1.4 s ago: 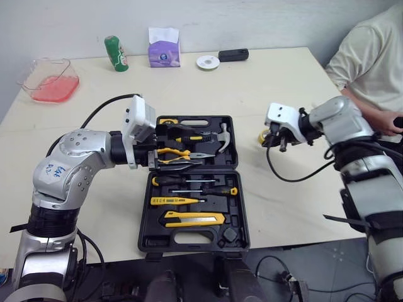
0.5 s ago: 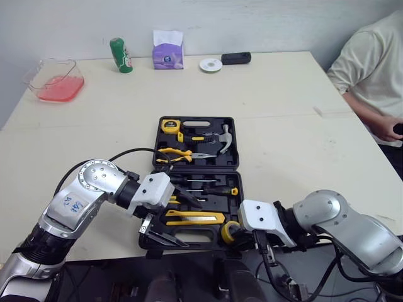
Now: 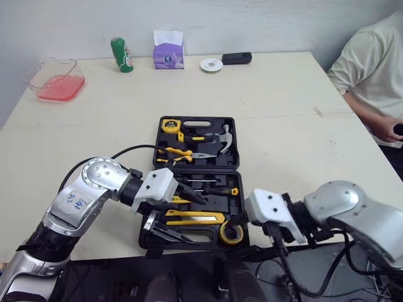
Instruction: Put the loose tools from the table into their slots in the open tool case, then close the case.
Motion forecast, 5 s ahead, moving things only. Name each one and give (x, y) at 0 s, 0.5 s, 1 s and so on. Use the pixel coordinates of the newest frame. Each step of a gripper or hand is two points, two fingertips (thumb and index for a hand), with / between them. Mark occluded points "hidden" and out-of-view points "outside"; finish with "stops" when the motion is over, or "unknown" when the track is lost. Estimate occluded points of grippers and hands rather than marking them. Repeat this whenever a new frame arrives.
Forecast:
yellow tape roll: (231, 233) (232, 234) (233, 235) (234, 235) (236, 236) (244, 234) (252, 233) (250, 233) (249, 232) (249, 230) (245, 217)
black plastic tool case: (195, 187) (197, 188) (199, 188) (200, 188) (200, 188) (207, 187) (212, 188) (210, 188) (208, 188) (208, 187) (208, 168)
left gripper: (206, 203)/(194, 243) (206, 199)/(196, 238) (207, 194)/(198, 233) (195, 186)/(189, 218) (145, 162)/(147, 170) (166, 169)/(164, 174) (162, 164)/(166, 172) (158, 154)/(164, 163) (171, 155)/(168, 161) (172, 155)/(168, 160) (171, 142)/(168, 147)
right gripper: (229, 220)/(227, 255) (229, 225)/(228, 249) (229, 230)/(228, 244) (236, 222)/(235, 228) (264, 171)/(264, 175) (248, 169)/(248, 173) (259, 158)/(254, 166) (257, 146)/(249, 156) (237, 148)/(239, 154) (239, 148)/(240, 154) (242, 138)/(243, 144)
human hand: (399, 121)/(401, 138) (400, 125)/(401, 141) (400, 129)/(401, 144) (401, 131)/(401, 146) (401, 128)/(401, 143) (401, 128)/(402, 144) (401, 129)/(402, 145) (401, 126)/(401, 142) (399, 123)/(400, 139) stops

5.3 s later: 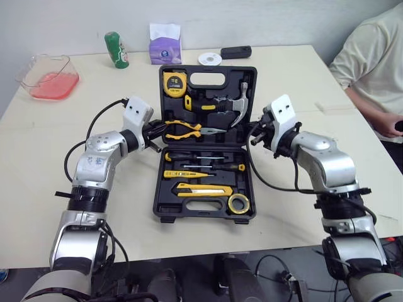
black plastic tool case: (207, 143) (202, 166) (202, 181) (210, 181) (218, 181) (226, 180) (229, 180) (227, 180) (223, 181) stops
left gripper: (169, 124)/(167, 130) (141, 163)/(150, 180) (125, 175)/(137, 193) (137, 154)/(143, 162) (164, 145)/(168, 152) (191, 136)/(193, 141) (223, 141)/(223, 145) (248, 162)/(246, 165) (256, 171)/(254, 175) (219, 191)/(216, 195) (210, 198)/(207, 202)
right gripper: (246, 125)/(247, 131) (258, 166)/(257, 186) (260, 204)/(258, 226) (258, 222)/(256, 233) (267, 217)/(266, 226) (277, 213)/(276, 218) (280, 205)/(278, 209) (273, 198)/(272, 201) (270, 193)/(269, 196) (238, 221)/(237, 225) (217, 225)/(216, 229)
human hand: (401, 118)/(401, 133) (399, 122)/(400, 137) (399, 128)/(400, 142) (402, 134)/(402, 148) (402, 134)/(402, 149) (402, 135)/(402, 150) (401, 134)/(401, 150) (399, 134)/(400, 149) (397, 133)/(399, 148) (396, 129)/(398, 144) (398, 133)/(399, 147)

